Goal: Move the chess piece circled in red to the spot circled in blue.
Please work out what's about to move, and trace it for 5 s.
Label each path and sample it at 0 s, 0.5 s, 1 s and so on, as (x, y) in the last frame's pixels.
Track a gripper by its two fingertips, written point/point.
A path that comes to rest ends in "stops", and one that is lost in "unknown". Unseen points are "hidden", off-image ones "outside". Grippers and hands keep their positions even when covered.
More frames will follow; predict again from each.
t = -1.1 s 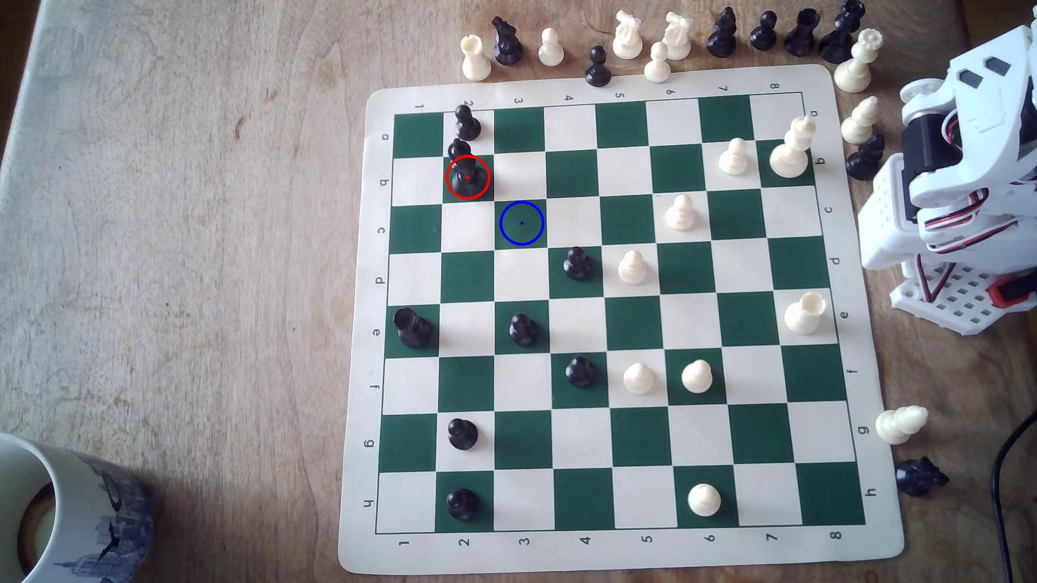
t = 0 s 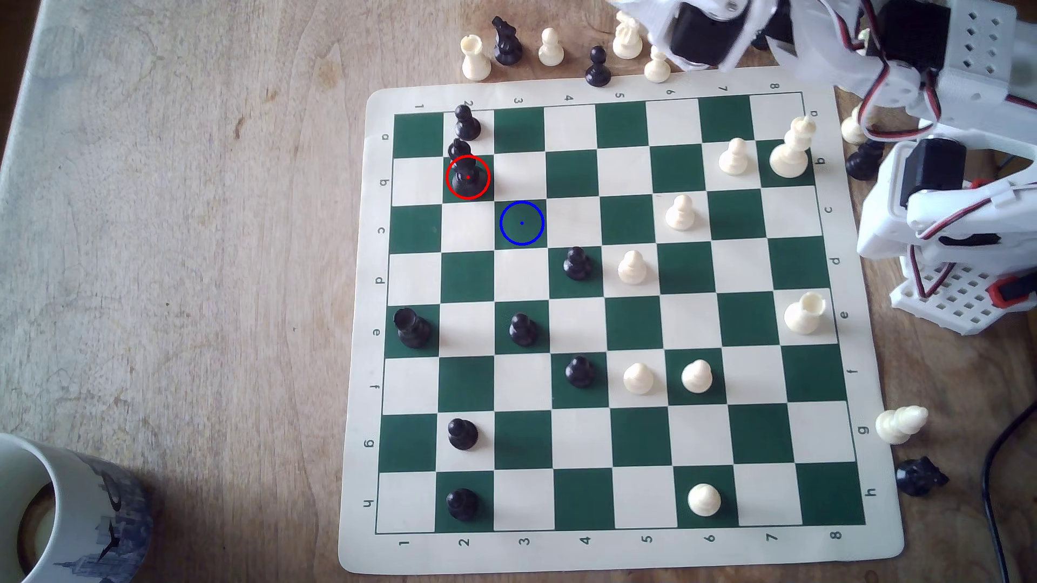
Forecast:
gripper: outside (467, 76)/(469, 70) (465, 116)/(476, 91) (463, 135)/(478, 107) (468, 157)/(482, 129) (472, 177)/(485, 150) (457, 180)/(469, 153) (436, 162)/(449, 134) (444, 169)/(456, 141) stops

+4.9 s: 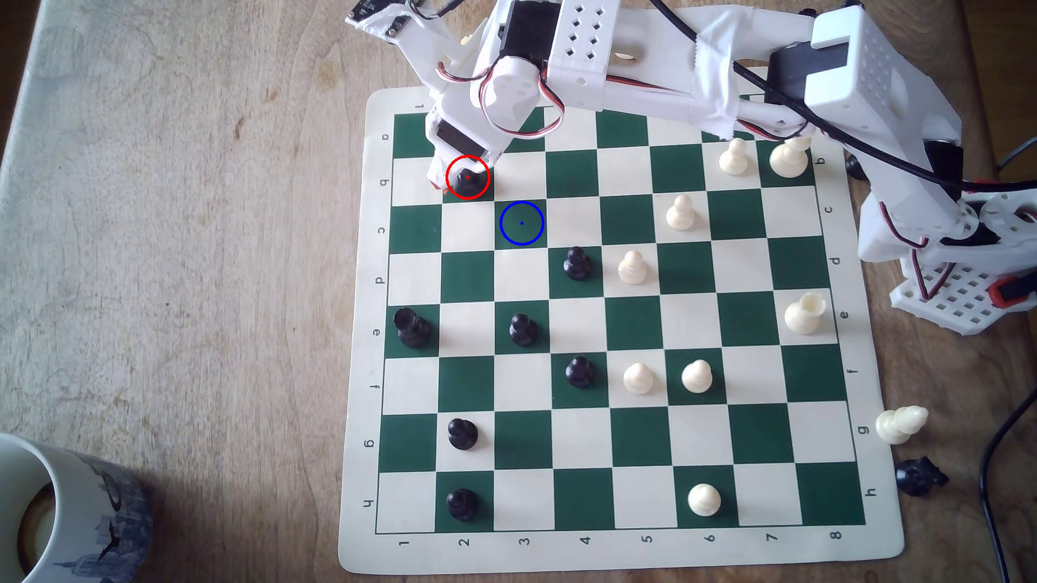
black chess king: (465, 168) (465, 168) (465, 168) (465, 168) (467, 170) (487, 181) (519, 202) (520, 207) stops
gripper: (448, 172)/(460, 145) (444, 171)/(456, 143) (448, 175)/(460, 148) (449, 175)/(455, 161) (452, 177)/(458, 164) (466, 183)/(471, 170) (496, 208)/(500, 195) (499, 210)/(503, 196) (502, 217)/(506, 203) (506, 218)/(515, 189) (523, 182)/(536, 145)

